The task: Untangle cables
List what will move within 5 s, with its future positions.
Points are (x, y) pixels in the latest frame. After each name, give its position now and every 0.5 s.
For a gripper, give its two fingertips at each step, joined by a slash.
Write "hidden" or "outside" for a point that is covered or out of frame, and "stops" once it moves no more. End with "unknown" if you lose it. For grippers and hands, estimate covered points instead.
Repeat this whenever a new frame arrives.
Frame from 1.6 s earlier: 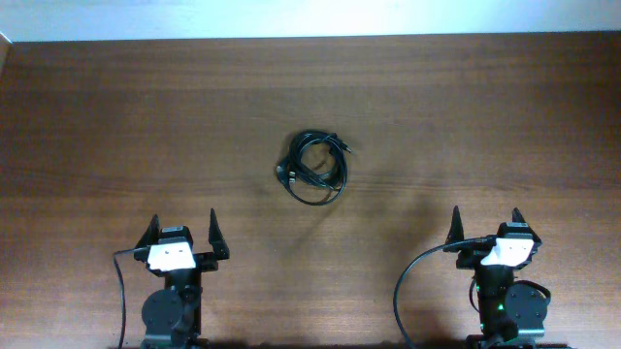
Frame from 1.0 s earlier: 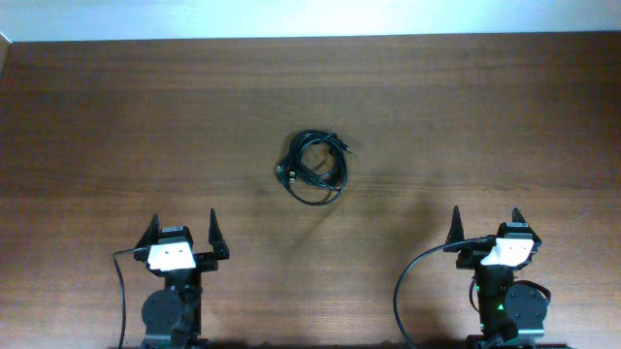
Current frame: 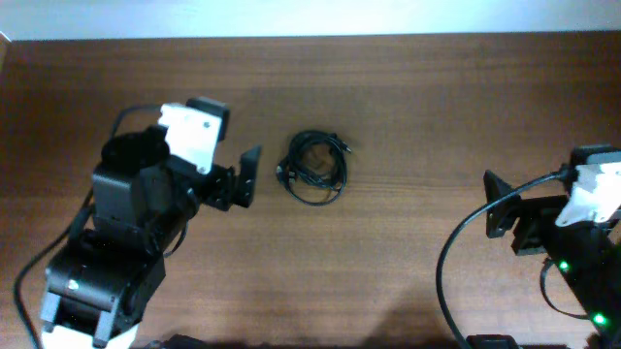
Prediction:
black cable with two large plugs: (313, 163) (313, 163) (313, 163) (300, 141) (277, 105) (269, 113) (353, 116) (491, 112) (501, 117) (503, 120) (514, 111)
black cable with slim plug: (315, 169) (315, 169) (315, 169) (301, 149) (278, 116) (272, 129) (294, 147) (328, 166) (353, 168) (392, 192) (389, 197)
black looped USB cable: (312, 166) (312, 166) (312, 166) (299, 145) (277, 111) (269, 124) (340, 152) (457, 187) (450, 192) (465, 205) (471, 199)
robot's left gripper: (196, 124)/(259, 146) (270, 78)/(321, 88) (288, 150)/(325, 152) (297, 92)/(297, 92) (247, 82)/(247, 82) (238, 95)/(238, 95) (48, 173)/(48, 173) (129, 95)/(129, 95) (204, 72)/(204, 72) (349, 119)/(389, 129) (424, 136)/(469, 126)
robot's right gripper: (489, 173)/(558, 165) (472, 114)/(532, 104) (475, 127)/(532, 118) (475, 127)/(533, 118) (298, 188)/(299, 137) (308, 154)/(319, 102) (451, 61)/(451, 61) (544, 50)/(544, 50) (536, 97)/(536, 97) (524, 84)/(524, 84) (588, 13)/(589, 13)

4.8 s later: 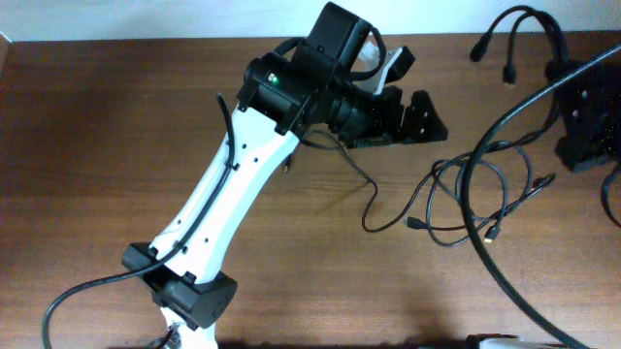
black cable with two large plugs: (514, 111) (514, 111) (514, 111) (450, 115) (355, 143) (357, 176) (357, 176) (353, 175) (335, 165) (430, 122) (442, 111)
black cable with slim plug: (398, 189) (375, 210) (353, 230) (356, 242) (378, 244) (374, 247) (374, 247) (373, 247) (369, 245) (400, 247) (402, 251)
black looped USB cable: (477, 201) (462, 196) (446, 192) (387, 189) (316, 194) (320, 202) (320, 202) (319, 201) (315, 197) (398, 193) (397, 206)
robot's left gripper: (400, 141)/(447, 136) (426, 136)/(472, 126) (317, 101)/(317, 101) (139, 116)/(140, 115) outside (110, 176)/(186, 182) (170, 183)/(231, 195) (172, 191)/(232, 201) (173, 194)/(233, 204) (187, 181)/(243, 189) (305, 152)/(342, 180)
robot's right gripper: (558, 59)/(558, 59) outside (588, 6)/(589, 6) (581, 5)/(581, 5) outside (479, 175)/(551, 161) (342, 137)/(368, 173) (351, 143)/(360, 185) (336, 131)/(336, 131) (422, 100)/(422, 100) (426, 86)/(426, 86)

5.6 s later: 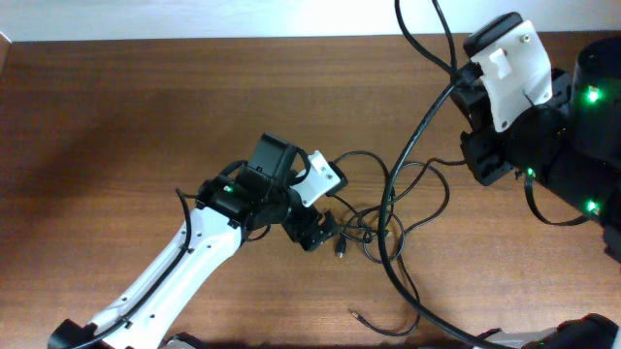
black cable with two large plugs: (432, 111) (432, 111) (432, 111) (430, 111) (423, 109) (448, 110) (554, 104) (595, 100) (604, 99) hidden (619, 73)
black cable with slim plug: (398, 254) (398, 254) (398, 254) (398, 254) (394, 254) (374, 253) (353, 258) (344, 260) (344, 260) (346, 252) (356, 214)
black looped USB cable: (378, 218) (377, 219) (376, 219) (376, 219) (369, 216) (338, 199) (308, 223) (296, 233) (296, 233) (300, 218) (318, 147)
robot's left gripper: (313, 198)/(338, 231) (335, 181)/(335, 182) (339, 163)/(354, 207) (344, 162)/(356, 203) (334, 174)/(344, 215) (293, 207)/(293, 207) (268, 221)/(268, 221) (265, 229)/(265, 229) (265, 229)/(265, 229) (265, 229)/(265, 229) (283, 126)/(283, 126)
robot's right gripper: (454, 92)/(454, 92) (455, 95)/(455, 95) (455, 100)/(456, 100) (456, 102)/(456, 102) (442, 98)/(442, 98) (475, 37)/(475, 37) outside outside (577, 8)/outside (488, 71)/(554, 39) (448, 216)/(499, 202)

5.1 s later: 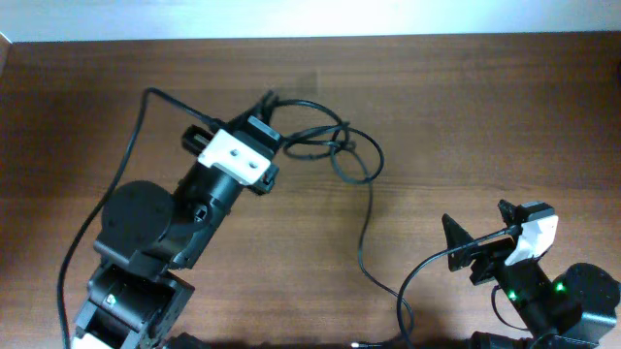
black cable with slim plug: (357, 208) (320, 254) (347, 252) (349, 252) (347, 252) (347, 252) (346, 252) (345, 254) (367, 242) (375, 230) (349, 210)
black looped USB cable: (320, 138) (257, 213) (314, 227) (320, 228) (322, 230) (322, 230) (322, 230) (321, 230) (369, 211) (395, 211) (398, 213)
robot's left gripper: (272, 95)/(273, 95) (259, 177)/(259, 177) (234, 112)/(287, 133) (213, 125)/(271, 145) (213, 130)/(271, 150) (214, 131)/(271, 152) (214, 133)/(271, 153) (214, 133)/(271, 153) (289, 145)/(328, 185) (373, 166)/(368, 223) (367, 177)/(367, 177)
robot's right gripper: (447, 216)/(497, 203) (440, 220)/(488, 201) (430, 215)/(473, 196) (347, 297)/(370, 260) (360, 255)/(393, 228) (369, 261)/(393, 252) (368, 255)/(381, 250) (364, 260)/(364, 260) (395, 155)/(395, 155) (424, 167)/(424, 167) (413, 181)/(413, 181)

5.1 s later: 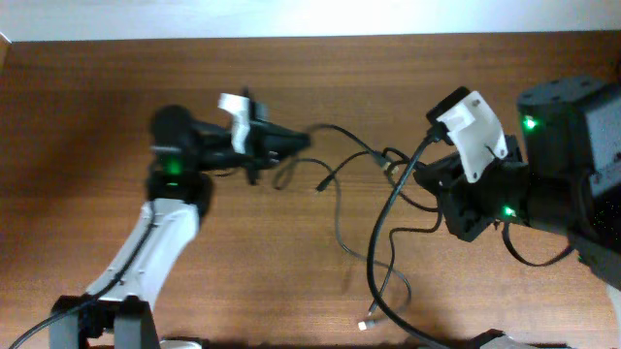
black cable with slim plug: (340, 204) (290, 182) (264, 158) (306, 107) (382, 142) (388, 172) (388, 172) (388, 172) (388, 172) (420, 157) (513, 137)
black looped USB cable: (398, 213) (404, 208) (392, 238) stops
robot's left gripper: (312, 144)/(312, 144) (255, 142)/(255, 142) (249, 125)/(249, 125) outside (440, 105)/(475, 110) outside/(404, 18) (148, 90)/(235, 113) (194, 121)/(264, 149) (197, 132)/(263, 160) (199, 143)/(263, 171) (213, 158)/(271, 188)
robot's right gripper: (420, 177)/(420, 177) (473, 134)/(473, 134) (464, 177)/(538, 134) (459, 193)/(528, 145) (453, 223)/(516, 178) (367, 123)/(409, 54) (467, 159)/(542, 126) (380, 243)/(403, 213) (389, 236)/(411, 203) (385, 213)/(385, 213) outside

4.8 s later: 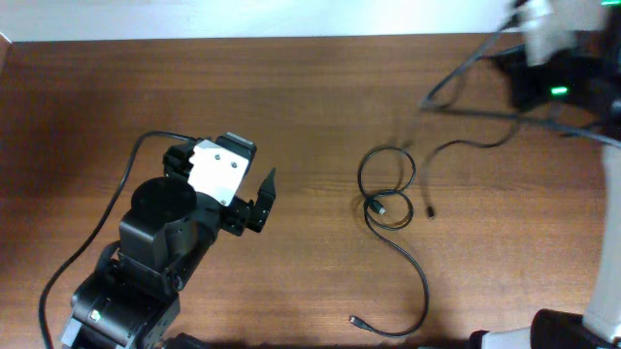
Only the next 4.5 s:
black cable with slim plug: (471, 131) (577, 145) (577, 165) (560, 142) (545, 145) stops
robot's left gripper: (211, 142)/(272, 171) (213, 160)/(270, 190) (210, 166)/(267, 196) (209, 170)/(266, 200) (233, 155)/(284, 179) (220, 142)/(275, 162) (228, 129)/(282, 149) (224, 113)/(279, 130) (192, 103)/(252, 111) (134, 101)/(204, 94)
robot's right gripper: (511, 55)/(511, 55) (608, 77)/(608, 77) (520, 122)/(547, 125) (490, 64)/(528, 59) outside outside (610, 82)/outside (609, 80)/outside (558, 7)/(609, 10) (539, 41)/(615, 29)

